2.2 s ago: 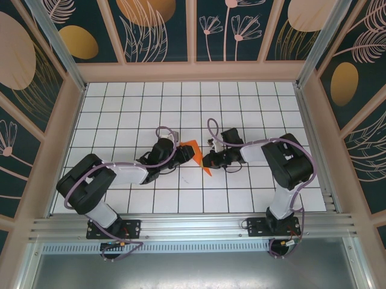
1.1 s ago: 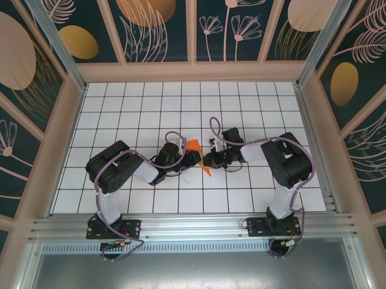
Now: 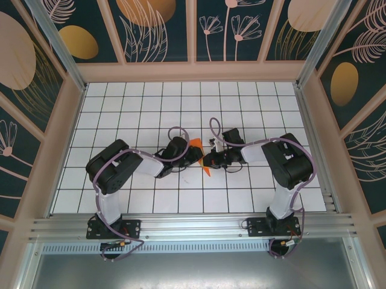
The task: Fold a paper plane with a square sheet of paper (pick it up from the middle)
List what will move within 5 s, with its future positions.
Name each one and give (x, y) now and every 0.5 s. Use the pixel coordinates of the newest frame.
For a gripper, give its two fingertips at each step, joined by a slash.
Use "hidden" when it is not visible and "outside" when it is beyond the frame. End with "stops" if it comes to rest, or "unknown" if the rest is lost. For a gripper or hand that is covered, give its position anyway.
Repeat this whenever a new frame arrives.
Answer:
robot's left gripper: (199, 154)/(201, 153) (198, 154)/(201, 152) (187, 143)/(191, 141) (182, 140)/(187, 137) (197, 142)/(201, 140) (201, 149)/(204, 147) (201, 148)/(205, 147) (201, 148)/(205, 147) (201, 148)/(205, 147) (197, 141)/(204, 138) (181, 149)/(188, 145)
robot's right gripper: (202, 165)/(203, 165) (203, 165)/(203, 165) (203, 165)/(203, 165) (203, 165)/(203, 165) (203, 165)/(203, 165) (203, 165)/(203, 165) (206, 166)/(206, 166) (207, 170)/(207, 170) (209, 175)/(210, 175) (212, 158)/(214, 159) (208, 157)/(213, 157)

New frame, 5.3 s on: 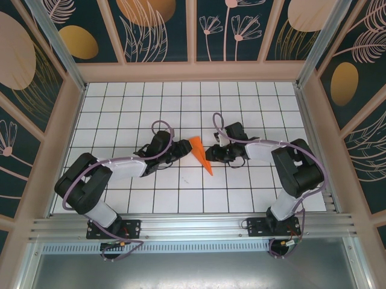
orange folded paper: (200, 152) (197, 151) (196, 148) (201, 149) (201, 150) (199, 148) (199, 144) stops
robot's left gripper: (183, 150)/(190, 146) (183, 151)/(191, 146) (176, 149)/(184, 144) (184, 149)/(191, 145) (185, 149)/(191, 145) (183, 150)/(189, 146) (182, 148)/(188, 144) (182, 148)/(188, 144) (180, 148)/(187, 144) (178, 145)/(185, 141) (127, 135)/(147, 127)
robot's right gripper: (205, 158)/(211, 158) (201, 160)/(203, 160) (203, 155)/(204, 155) (203, 155)/(206, 154) (200, 156)/(205, 155) (200, 155)/(202, 154) (201, 150)/(204, 149) (202, 151)/(205, 150) (199, 144)/(205, 143) (202, 132)/(209, 131) (268, 119)/(289, 128)

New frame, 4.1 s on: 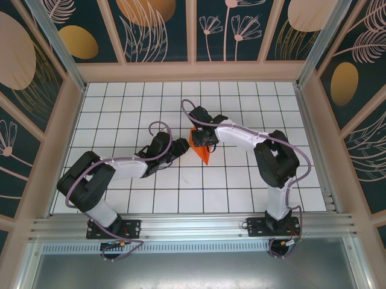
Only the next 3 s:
robot's left gripper: (180, 148)/(187, 144) (174, 141)/(182, 137) (112, 140)/(133, 130) (98, 147)/(119, 140) (104, 133)/(126, 130) (98, 135)/(120, 130) (98, 135)/(120, 130)
robot's right gripper: (198, 142)/(205, 141) (208, 123)/(217, 122) (275, 129)/(295, 139) (262, 131)/(282, 136) (258, 130)/(278, 132) stops

